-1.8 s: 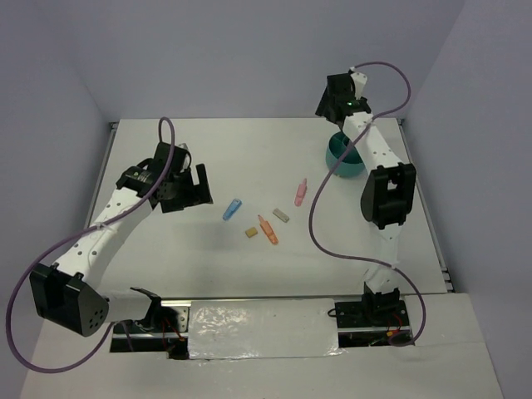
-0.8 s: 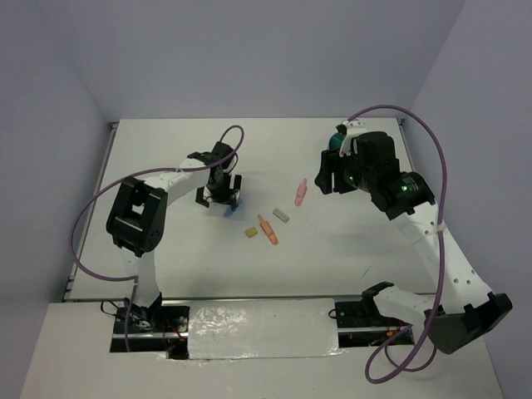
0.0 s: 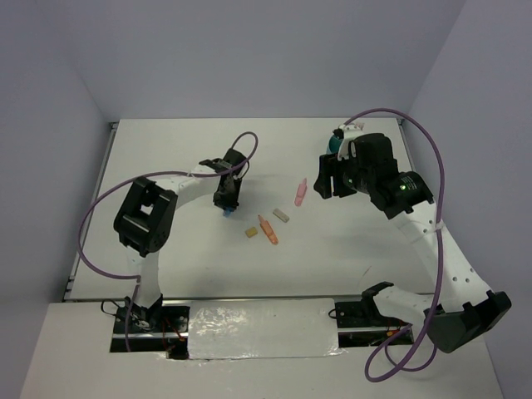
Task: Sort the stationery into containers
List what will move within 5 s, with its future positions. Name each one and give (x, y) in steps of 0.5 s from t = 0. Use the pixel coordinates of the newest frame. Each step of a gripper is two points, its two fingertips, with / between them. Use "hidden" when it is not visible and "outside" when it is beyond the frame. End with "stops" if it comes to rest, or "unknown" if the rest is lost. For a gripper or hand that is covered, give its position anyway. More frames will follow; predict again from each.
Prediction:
blue highlighter: (230, 208) (237, 213) (267, 201) (271, 204) (272, 200) (302, 170) (342, 130) (337, 146) (335, 152) stops
robot's left gripper: (226, 208)/(232, 210) (231, 214)/(237, 215) (263, 206)/(268, 209) (267, 209)/(272, 212) (265, 208)/(271, 210) (239, 198)/(265, 203) (228, 213)/(255, 217) (226, 216)/(253, 220) (227, 216)/(254, 220) (200, 216)/(229, 210) (183, 218)/(211, 206)
robot's right gripper: (315, 186)/(333, 182) (303, 196)/(319, 198) (284, 173)/(298, 180) (269, 191)/(280, 194) (269, 197)/(272, 198) (313, 148)/(316, 147) (340, 118)/(342, 118) (336, 135)/(338, 134) (330, 141)/(342, 139) (277, 177)/(289, 172) (267, 231)/(280, 226)

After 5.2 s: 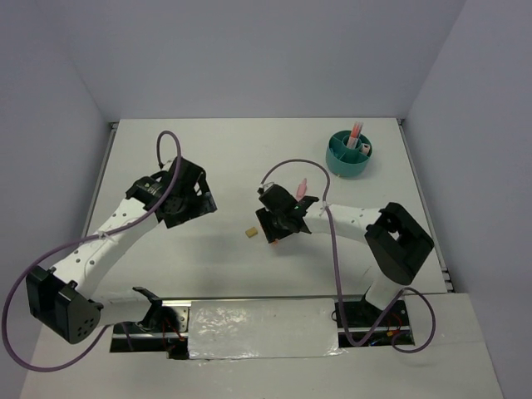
orange highlighter: (269, 230) (267, 229) (263, 216) (259, 204) (255, 194) (255, 193) (253, 192) (249, 186) (247, 183) (251, 187) (250, 181)
robot's left gripper: (183, 220)/(211, 209) (181, 223)/(209, 213) (232, 194)/(252, 188) (248, 175)/(260, 171) (250, 170)/(256, 168) (250, 176)/(256, 174) (251, 174)/(253, 174) (239, 166)/(241, 165) (244, 166)/(245, 165) (247, 165)/(248, 164) (250, 165)/(251, 164)
robot's right gripper: (268, 238)/(281, 232) (268, 234)/(273, 231) (259, 208)/(265, 206) (255, 200)/(260, 198) (255, 204)/(260, 202) (256, 201)/(262, 199) (254, 204)/(260, 201) (246, 217)/(270, 207) (251, 184)/(269, 191) (243, 179)/(250, 187) (248, 172)/(264, 182)

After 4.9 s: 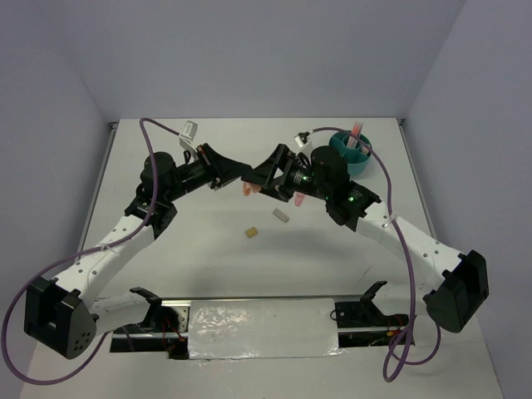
orange highlighter: (250, 181) (250, 179) (249, 177) (249, 174) (248, 170) (249, 170) (250, 169) (246, 169) (244, 173) (241, 171) (226, 158)
robot's left gripper: (250, 167)/(250, 166) (250, 163)/(251, 162) (251, 162)/(252, 161) (250, 164)/(251, 162) (248, 159)/(250, 157) (234, 146)/(246, 133) (242, 163)/(252, 148) (243, 155)/(251, 141) (243, 146)/(244, 143) (243, 145)/(244, 143) (228, 134)/(229, 132)
robot's right gripper: (243, 176)/(257, 186) (252, 177)/(265, 183) (246, 181)/(255, 187) (239, 174)/(245, 179) (239, 174)/(241, 175) (245, 179)/(247, 179) (243, 175)/(244, 176) (237, 181)/(238, 182) (238, 185)/(240, 186) (238, 183)/(239, 183) (215, 156)/(216, 157)

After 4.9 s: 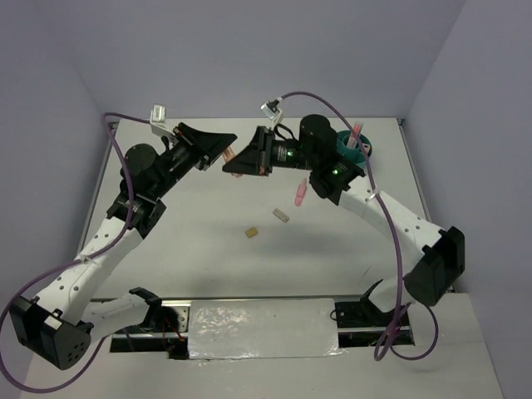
orange highlighter: (231, 159) (213, 154) (239, 166) (289, 154) (332, 143) (347, 147) (346, 140) (343, 145) stops
robot's left gripper: (235, 138)/(236, 136) (209, 136)/(210, 133) (242, 148)/(245, 147) (230, 128)/(251, 118) (218, 181)/(243, 171) (208, 190)/(234, 183) (206, 195)/(232, 189) (208, 197)/(234, 192) (209, 197)/(235, 192) (208, 195)/(234, 190) (205, 194)/(232, 190)
robot's right gripper: (224, 166)/(225, 166) (203, 156)/(204, 157) (234, 170)/(235, 170) (279, 161)/(282, 162) (337, 147)/(340, 148) (348, 158)/(351, 159) (342, 147)/(345, 147) (339, 151)/(342, 151) stops

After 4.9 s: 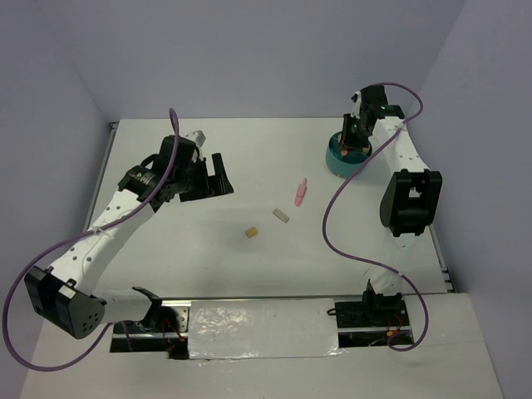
orange highlighter: (343, 145) (343, 145) (340, 146) (338, 151) (337, 154) (337, 155) (338, 155) (338, 155) (338, 155) hidden hidden
robot's left gripper: (205, 194)/(232, 189) (204, 195)/(231, 190) (202, 196)/(229, 191) (202, 197)/(229, 193) (203, 194)/(230, 191) (228, 192)/(255, 191) (279, 195)/(303, 203) (284, 195)/(303, 204) (293, 198)/(300, 201) (291, 175)/(298, 178) (285, 169)/(292, 172)
robot's right gripper: (339, 151)/(342, 151) (339, 151)/(342, 151) (338, 150)/(341, 151) (334, 153)/(337, 153) (331, 151)/(340, 153) (342, 140)/(356, 143) (348, 166)/(374, 174) (346, 176)/(372, 183) (342, 177)/(367, 183) (341, 169)/(364, 177) (296, 153)/(311, 157)

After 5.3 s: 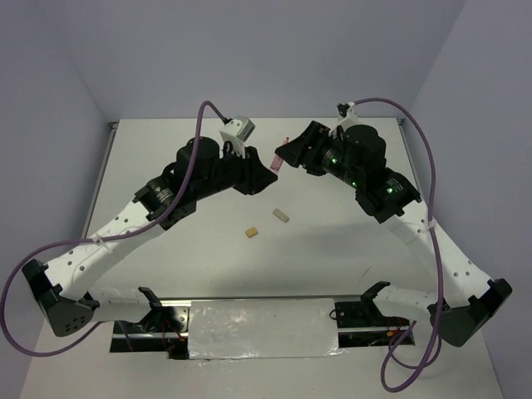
pink highlighter: (278, 160) (275, 165) (277, 166) (278, 167) (278, 169) (278, 171) stops
robot's left gripper: (270, 173)/(277, 176) (265, 180)/(272, 183) (267, 179)/(273, 183) (261, 189)/(268, 193) (264, 187)/(271, 190) (270, 190)/(276, 192) (267, 189)/(274, 191) (272, 186)/(279, 188) stops
robot's right gripper: (277, 149)/(292, 155) (272, 158)/(274, 158) (281, 155)/(283, 155) (268, 154)/(287, 149) (278, 170)/(294, 160) (282, 164)/(289, 160) (289, 169)/(303, 156) (284, 188)/(294, 172) (283, 174)/(294, 163) (278, 174)/(285, 165) (285, 172)/(298, 157)

